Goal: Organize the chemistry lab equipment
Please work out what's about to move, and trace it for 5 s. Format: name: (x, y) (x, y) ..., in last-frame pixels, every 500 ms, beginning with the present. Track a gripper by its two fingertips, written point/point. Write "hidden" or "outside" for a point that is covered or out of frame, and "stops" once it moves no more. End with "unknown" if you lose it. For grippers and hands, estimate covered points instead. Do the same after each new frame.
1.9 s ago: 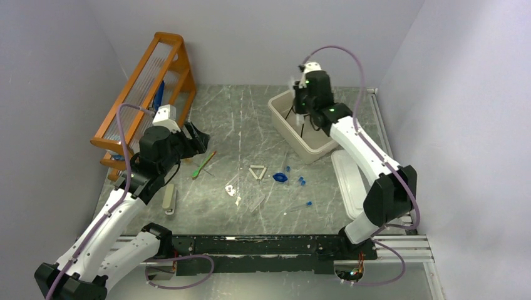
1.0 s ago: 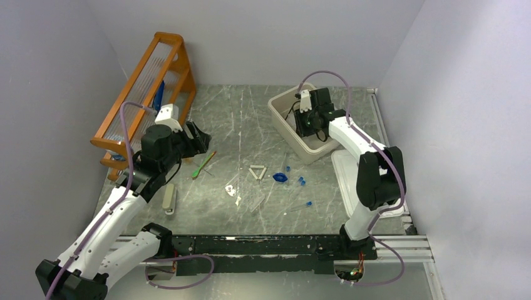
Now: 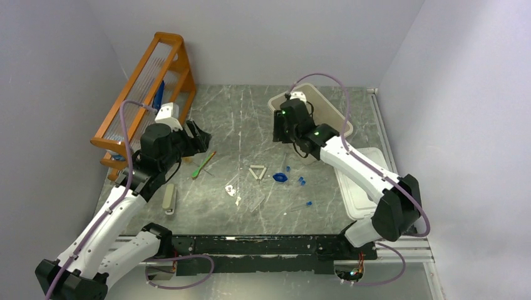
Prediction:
graduated cylinder with blue base: (282, 171) (282, 171) (280, 171) (279, 158) (282, 126) (308, 108) (307, 124) (306, 136) hidden hidden hidden
robot's right gripper: (275, 133)/(287, 132) (278, 159)/(290, 158) (272, 169)/(279, 167) (269, 166)/(273, 165) (275, 122)/(279, 121) (306, 104)/(310, 103) (300, 122)/(304, 121) (299, 137)/(302, 136) (297, 142)/(303, 139) (297, 126)/(307, 122) (271, 121)/(283, 117)

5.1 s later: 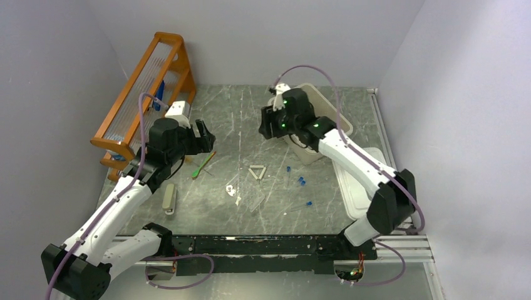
white clay triangle: (258, 172) (258, 172) (258, 172) (257, 169) (283, 142) (322, 112) (325, 128) (321, 135) (320, 141) stops
robot's left gripper: (194, 137)/(214, 137) (195, 139)/(214, 139) (195, 142)/(213, 141) (195, 141)/(214, 140) (195, 139)/(214, 138) (196, 139)/(214, 137) (198, 138)/(216, 137) (202, 140)/(220, 140) (201, 148)/(219, 148) (198, 156)/(213, 157) (201, 163)/(212, 165)
robot's right gripper: (260, 130)/(272, 126) (264, 166)/(274, 164) (258, 171)/(267, 169) (261, 164)/(262, 164) (265, 127)/(266, 127) (336, 107)/(337, 107) (332, 123)/(333, 124) (325, 129)/(325, 129) (322, 132)/(327, 132) (325, 120)/(334, 122) (319, 117)/(327, 119)

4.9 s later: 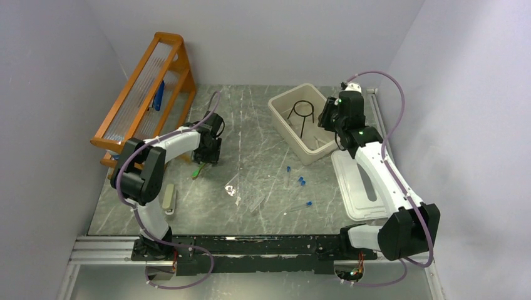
green and orange spatula spoons: (203, 165) (206, 166) (217, 144) (240, 124) (243, 126) (263, 125) (297, 124) (299, 124) (300, 132) stops
robot's left gripper: (201, 163)/(213, 165) (207, 164)/(207, 164) (221, 139)/(221, 139) (241, 125)/(241, 125) (244, 125)/(244, 125) (227, 124)/(241, 124) (203, 141)/(221, 138) (187, 155)/(206, 149) (181, 165)/(195, 160) (186, 167)/(195, 162) (189, 161)/(190, 161)
robot's right gripper: (320, 117)/(327, 119) (312, 121)/(318, 122) (281, 130)/(290, 130) (244, 134)/(250, 132) (238, 131)/(239, 131) (261, 117)/(261, 117) (301, 121)/(301, 121) (297, 129)/(301, 128) (299, 116)/(308, 114) (298, 110)/(305, 110) (298, 110)/(303, 109)

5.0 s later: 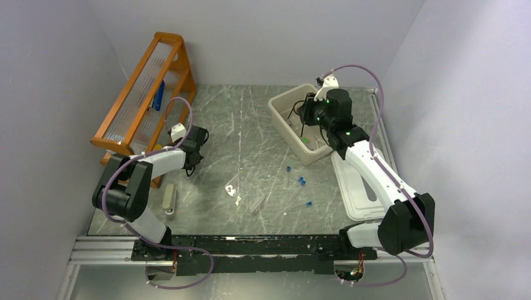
tan test tube brush: hidden (200, 132) (222, 119) (233, 114) (240, 108) (286, 88) (292, 110) (295, 124) (297, 128) hidden hidden
robot's left gripper: (190, 161)/(190, 161) (205, 139)/(205, 139) (230, 126)/(230, 126) (232, 126)/(232, 126) (225, 129)/(236, 123) (211, 124)/(227, 123) (210, 135)/(226, 136) (211, 137)/(227, 138) (213, 137)/(229, 139) (210, 134)/(226, 137) (209, 134)/(226, 137)
robot's right gripper: (298, 109)/(303, 109) (281, 120)/(288, 119) (236, 141)/(244, 140) (229, 138)/(231, 138) (241, 131)/(241, 131) (289, 107)/(289, 107) (299, 129)/(299, 129) (302, 134)/(306, 132) (302, 116)/(312, 115) (274, 147)/(285, 145) (281, 163)/(291, 163)

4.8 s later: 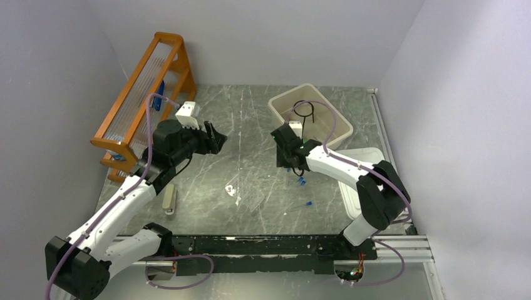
blue-capped test tube: (282, 173) hidden hidden hidden hidden (251, 135) (250, 141) (248, 145) (250, 143) hidden hidden
robot's left gripper: (209, 134)/(226, 137) (210, 135)/(226, 137) (210, 135)/(226, 138) (214, 138)/(229, 140) (235, 149)/(246, 149) (254, 149)/(257, 150) (253, 147)/(253, 147) (248, 152)/(249, 153) (247, 156)/(247, 157) (211, 128)/(226, 134) (184, 119)/(202, 119)
robot's right gripper: (282, 162)/(292, 162) (279, 170)/(289, 169) (279, 175)/(284, 175) (277, 172)/(279, 171) (256, 134)/(258, 134) (250, 135)/(251, 135) (247, 137)/(253, 138) (251, 135)/(257, 136) (251, 141)/(252, 141) (250, 145)/(252, 145) (243, 171)/(244, 170)

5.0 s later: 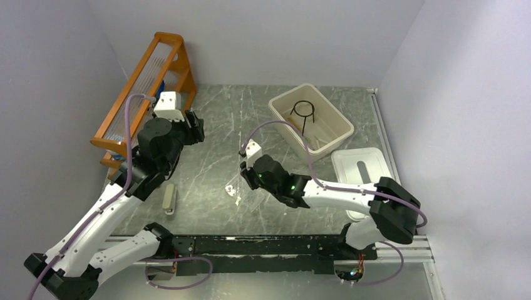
robot's left gripper: (184, 119)/(202, 119) (182, 120)/(199, 119) (188, 123)/(203, 122) (193, 125)/(208, 124) (195, 125)/(209, 125) (195, 125)/(209, 125) (195, 125)/(210, 125) (194, 125)/(211, 125) (198, 126)/(214, 127) (199, 127)/(215, 127) (203, 129)/(218, 130)
robot's right gripper: (242, 172)/(244, 170) (237, 167)/(239, 165) (240, 171)/(241, 170) (239, 173)/(241, 172) (246, 166)/(248, 165) (247, 163)/(249, 162) (244, 165)/(251, 162) (246, 158)/(258, 154) (290, 176)/(299, 177) (300, 187)/(307, 189) (297, 188)/(304, 189)

